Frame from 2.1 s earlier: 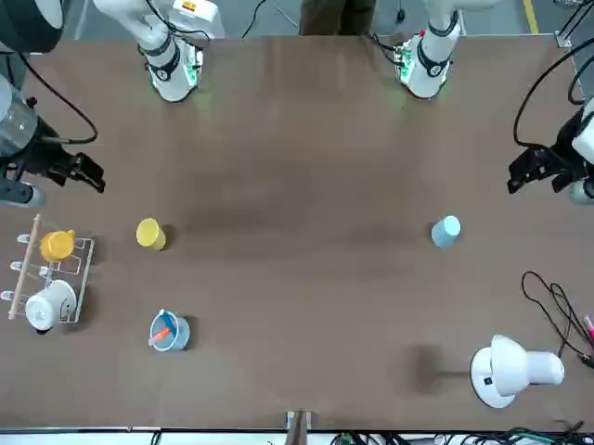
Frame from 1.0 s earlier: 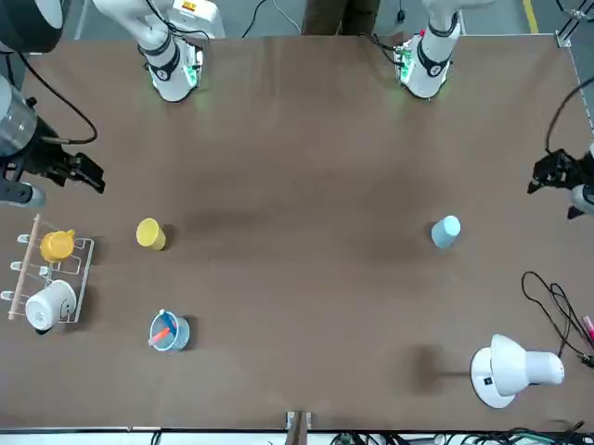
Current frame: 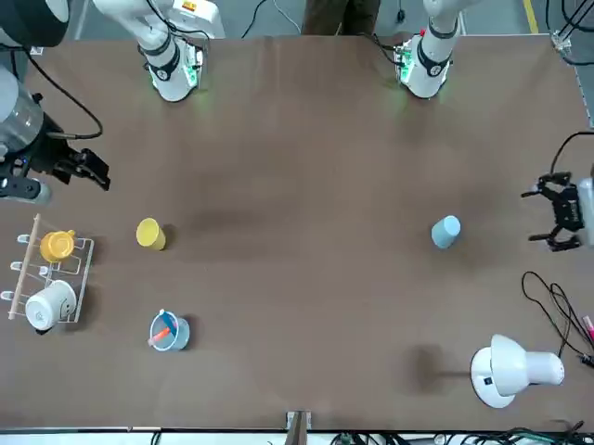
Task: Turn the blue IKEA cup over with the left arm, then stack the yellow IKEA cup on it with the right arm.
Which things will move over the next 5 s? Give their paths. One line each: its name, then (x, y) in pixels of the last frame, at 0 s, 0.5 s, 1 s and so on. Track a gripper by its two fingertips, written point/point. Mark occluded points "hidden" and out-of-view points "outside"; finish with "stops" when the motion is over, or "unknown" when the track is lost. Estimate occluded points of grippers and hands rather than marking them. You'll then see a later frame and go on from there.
blue cup: (445, 232) (445, 232) (445, 232) (445, 232) (445, 232) (445, 232) (445, 232) (445, 233) (447, 236) (463, 244) (445, 241)
left gripper: (107, 190)/(110, 182) (107, 184)/(109, 176) (104, 196)/(107, 187) (115, 221)/(117, 211) (133, 231)/(136, 222) (142, 229)/(145, 220) (145, 232)/(149, 223) (148, 235)/(151, 226) (149, 239)/(152, 230) stops
right gripper: (529, 238)/(522, 195) (492, 238)/(487, 200) (472, 247)/(467, 212) (459, 250)/(455, 216) (450, 249)/(448, 216) (445, 251)/(443, 218) (441, 251)/(440, 220) (440, 249)/(438, 222) (444, 251)/(443, 225) (461, 261)/(460, 230) (447, 260)/(442, 226)

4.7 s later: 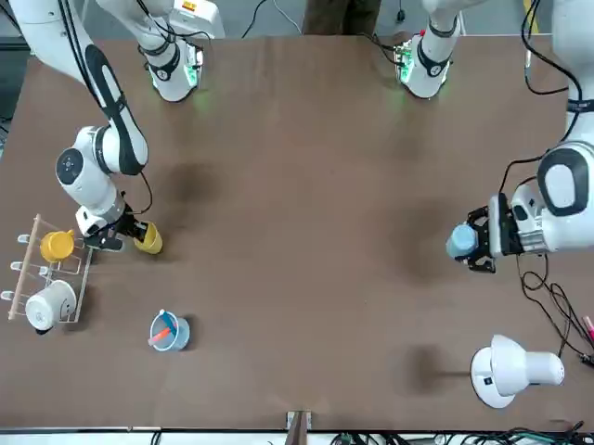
blue cup: (461, 241) (433, 241) (393, 219) (356, 202) (333, 202) (318, 202) (315, 201) (312, 202) (308, 199) (303, 201) (301, 206)
yellow cup: (148, 237) (152, 235) (157, 231) (162, 227) (162, 225) (160, 225) stops
left gripper: (142, 240)/(146, 233) (147, 237)/(149, 231) (151, 234)/(154, 227) (155, 231)/(157, 224) (156, 230)/(157, 222) (154, 230)/(155, 223) (153, 231)/(154, 224) stops
right gripper: (459, 259)/(459, 227) (438, 261)/(431, 225) (395, 238)/(393, 205) (355, 219)/(358, 189) (330, 218)/(339, 188) (313, 216)/(325, 189) (309, 214)/(322, 187) (304, 213)/(319, 187) (301, 212)/(317, 188) (295, 212)/(314, 189) (290, 209)/(310, 190)

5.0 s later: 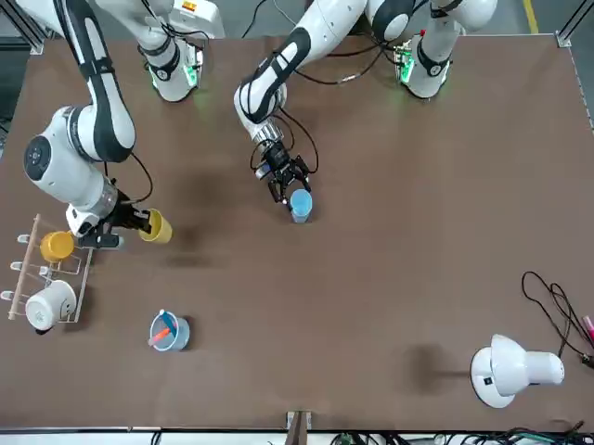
yellow cup: (156, 226) (161, 228) (182, 232) (218, 236) (261, 222) (291, 201) (296, 199) (301, 194) (299, 198) stops
left gripper: (149, 232)/(150, 224) (155, 234)/(156, 226) (176, 237)/(178, 229) (213, 239)/(217, 232) (256, 223)/(262, 218) (288, 197)/(292, 192) (293, 196)/(298, 191) (299, 189)/(303, 184) (297, 194)/(302, 189) stops
right gripper: (290, 209)/(310, 190) (290, 204)/(310, 185) (305, 202)/(324, 182) (354, 213)/(368, 192) (436, 238)/(434, 225) (480, 227)/(494, 221) (472, 175)/(471, 164) (486, 163)/(485, 152) (496, 181)/(494, 171) (503, 183)/(500, 172) (507, 184)/(505, 174)

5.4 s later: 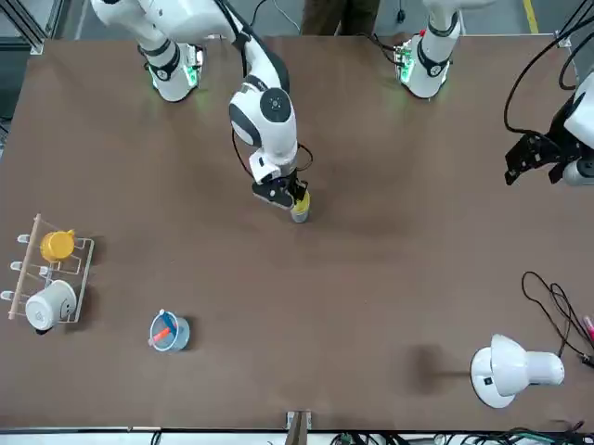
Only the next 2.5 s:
left gripper: (300, 201)/(305, 193) (276, 231)/(281, 223) (226, 256)/(231, 248) (145, 267)/(149, 257) (98, 245)/(102, 235) (70, 222)/(73, 212)

